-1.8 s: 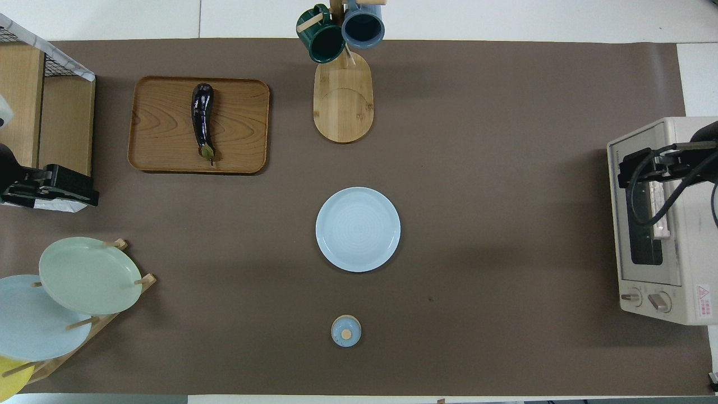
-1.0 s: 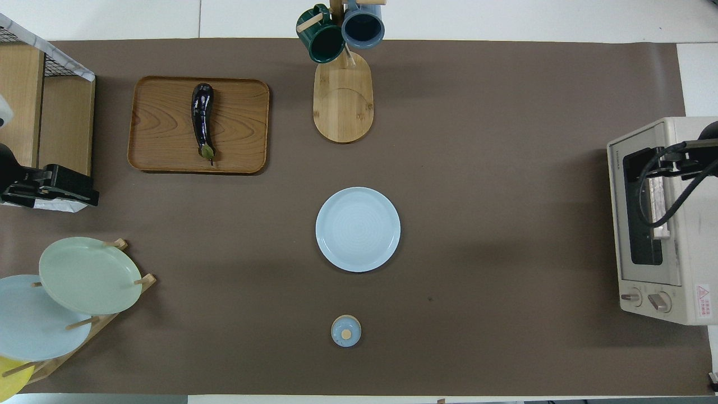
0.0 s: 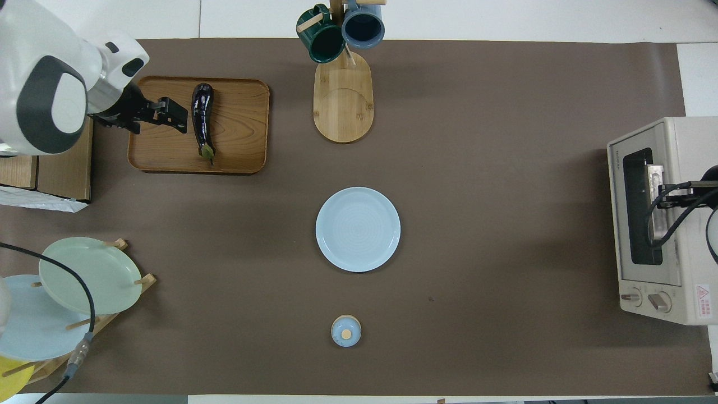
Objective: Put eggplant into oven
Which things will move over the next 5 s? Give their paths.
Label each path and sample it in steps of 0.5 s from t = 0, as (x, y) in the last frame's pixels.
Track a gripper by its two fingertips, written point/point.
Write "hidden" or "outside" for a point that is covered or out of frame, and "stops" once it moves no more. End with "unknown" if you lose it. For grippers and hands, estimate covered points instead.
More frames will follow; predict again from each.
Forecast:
dark purple eggplant: (203, 122) (203, 122) (203, 122) (203, 122) (202, 125) (230, 153) (317, 216) (348, 235) (352, 239) (344, 237) (342, 237)
toaster oven door: (644, 205) (640, 205) (630, 206) (608, 207) (590, 210) (584, 211) stops
robot's left gripper: (174, 125)/(129, 126) (208, 104)/(168, 104) (217, 108)/(179, 108) (213, 108)/(186, 108) (202, 100)/(185, 102) (247, 152)/(228, 155) (326, 198)/(307, 199) (357, 220)/(340, 221) (357, 223)/(341, 224) (341, 202)/(299, 207) (212, 154)/(164, 159)
robot's right gripper: (662, 202)/(661, 202) (660, 205)/(659, 205) (620, 203)/(620, 203) (571, 200)/(571, 200) (550, 201)/(549, 201) (537, 203)/(536, 203) (535, 204)/(535, 204) (513, 197)/(513, 197) (521, 189)/(496, 194) (522, 187)/(483, 196) (493, 184)/(452, 194)

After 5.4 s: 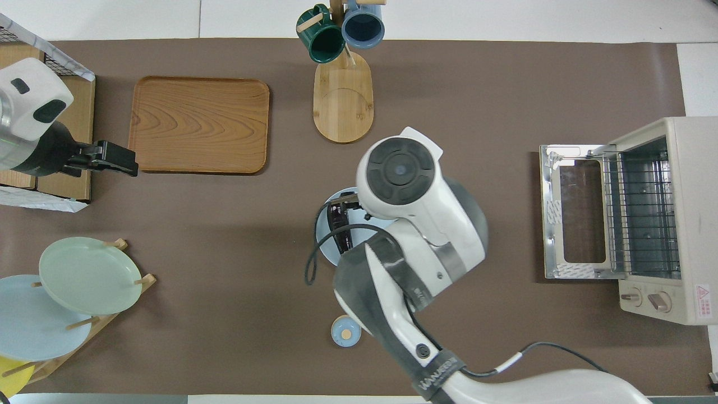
dark purple eggplant: (342, 237) (342, 237) (342, 237) (341, 237) (344, 234) (422, 196) hidden hidden hidden hidden hidden
light blue plate: (358, 229) (358, 229) (358, 229) (357, 229) (361, 226) (445, 188) (537, 180) (606, 184) hidden hidden hidden
robot's left gripper: (129, 164)/(74, 165) (109, 198)/(47, 197) (110, 188)/(49, 187) (106, 183)/(44, 182) stops
robot's right gripper: (407, 194)/(362, 202) (331, 216)/(289, 222) (322, 229)/(297, 234) (320, 233)/(307, 235) (328, 232)/(327, 232) (397, 196)/(396, 196) (505, 186)/(504, 186) (553, 194)/(551, 195) (595, 202)/(594, 203) (607, 211)/(606, 211) (604, 213)/(585, 218)

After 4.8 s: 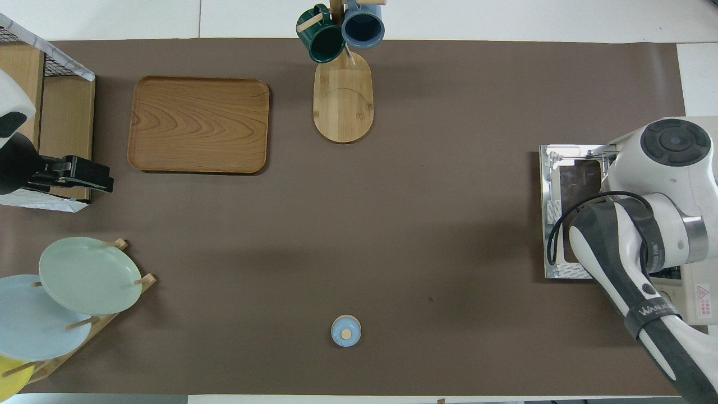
dark purple eggplant: hidden hidden hidden hidden (627, 209) (631, 208) (648, 206) hidden hidden hidden hidden
light blue plate: hidden hidden (641, 202) (637, 202) (637, 202) (640, 202) (654, 200) hidden hidden hidden (674, 200)
toaster oven door: (581, 211) (581, 211) (581, 211) (581, 211) (581, 211) (582, 211) (587, 210) (625, 207) (642, 205) stops
robot's right gripper: (611, 214)/(593, 219) (593, 206)/(574, 211) (545, 198)/(545, 198) (530, 210)/(530, 210) (534, 213)/(533, 213) (537, 212)/(536, 212) (565, 201)/(565, 201) (655, 195)/(655, 195) (655, 197)/(654, 197) (654, 198)/(644, 201) (673, 188)/(622, 197)

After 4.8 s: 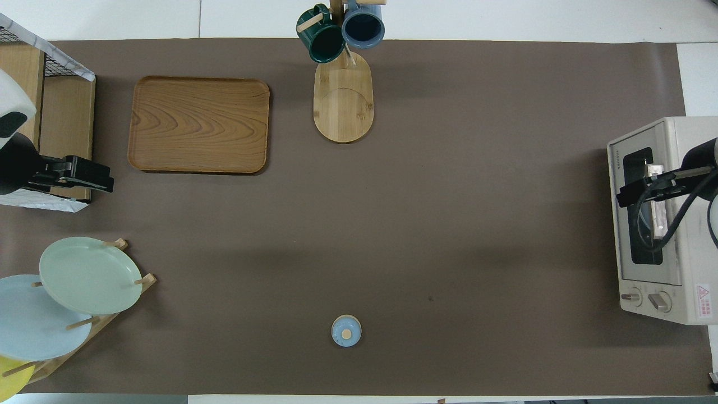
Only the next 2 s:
robot's right gripper: (660, 193)/(623, 200) (661, 182)/(607, 193) (655, 179)/(601, 189) (669, 176)/(613, 183) (674, 182)/(617, 189)

